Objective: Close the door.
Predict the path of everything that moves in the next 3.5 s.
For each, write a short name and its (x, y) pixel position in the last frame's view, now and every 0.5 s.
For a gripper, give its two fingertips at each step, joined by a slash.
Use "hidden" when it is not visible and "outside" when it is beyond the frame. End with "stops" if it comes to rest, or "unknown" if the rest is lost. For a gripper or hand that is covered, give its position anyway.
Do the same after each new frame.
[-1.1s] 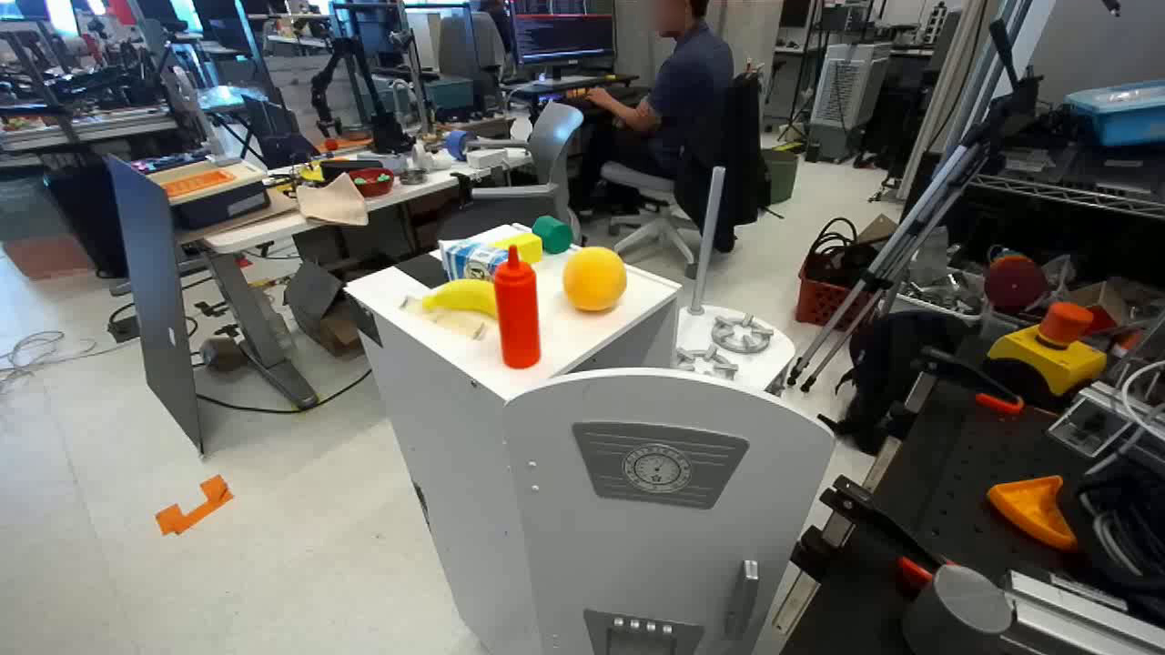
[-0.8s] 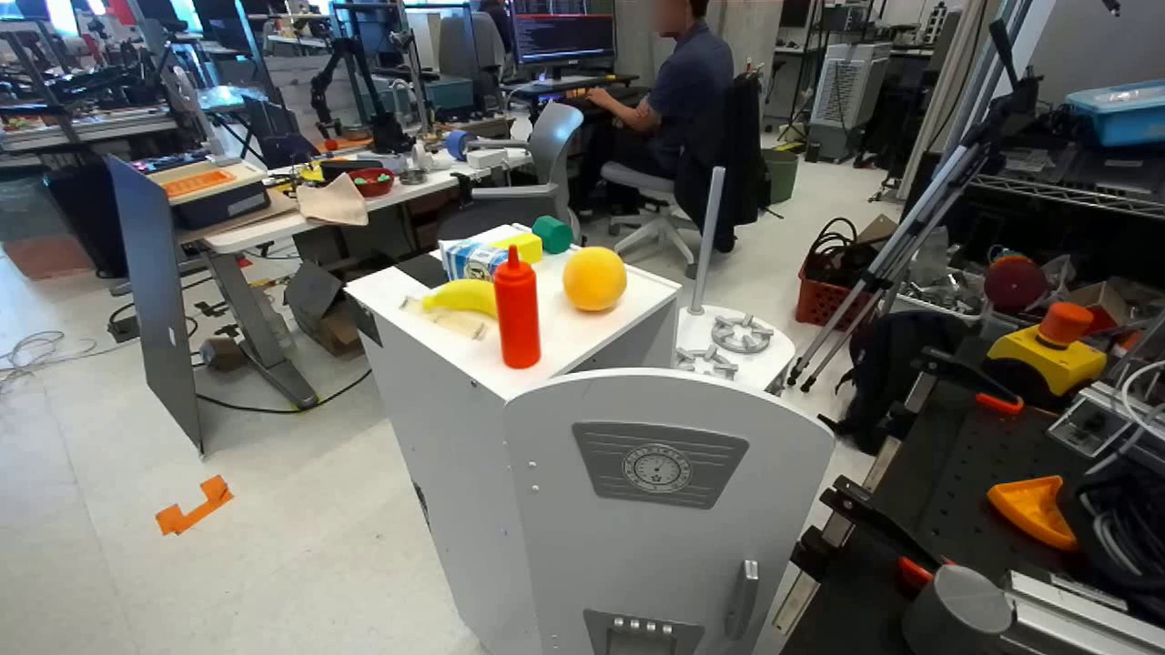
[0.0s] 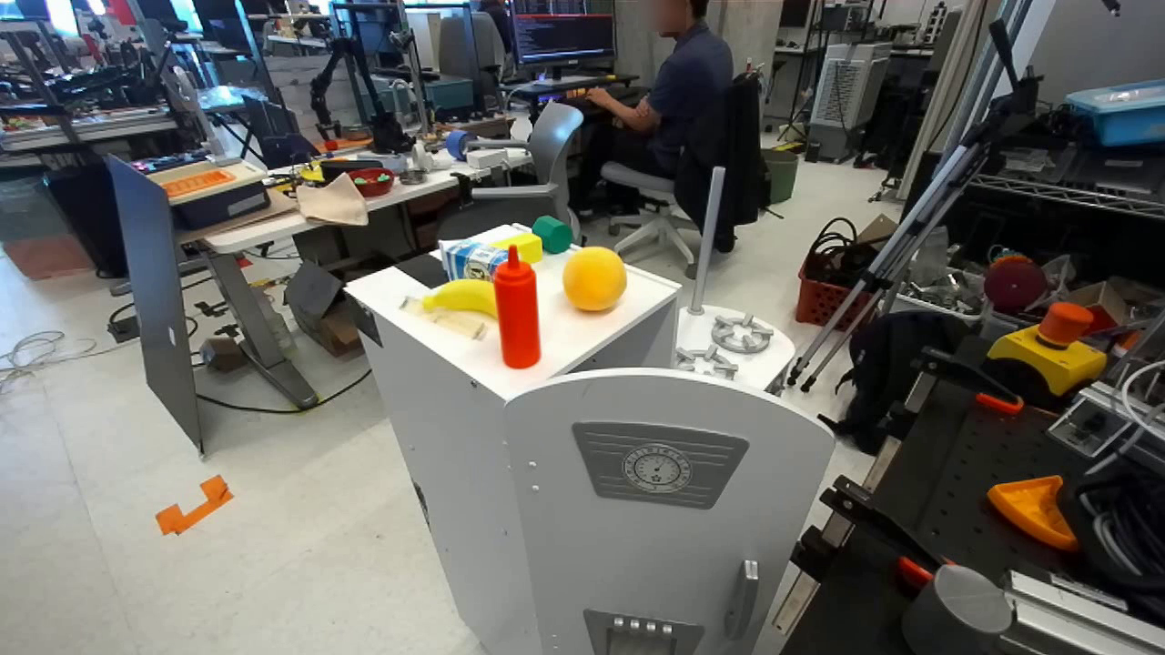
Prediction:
gray toy fridge door: (653, 542) (653, 542) (653, 542) (653, 542) (653, 542) (653, 542) (646, 523) (635, 494)
black robot gripper: outside outside (1101, 36)/(1109, 15) (1027, 180)/(1034, 154) (932, 284)/(940, 260) (831, 378)/(840, 358) (769, 372)/(780, 358) (728, 315)/(740, 309)

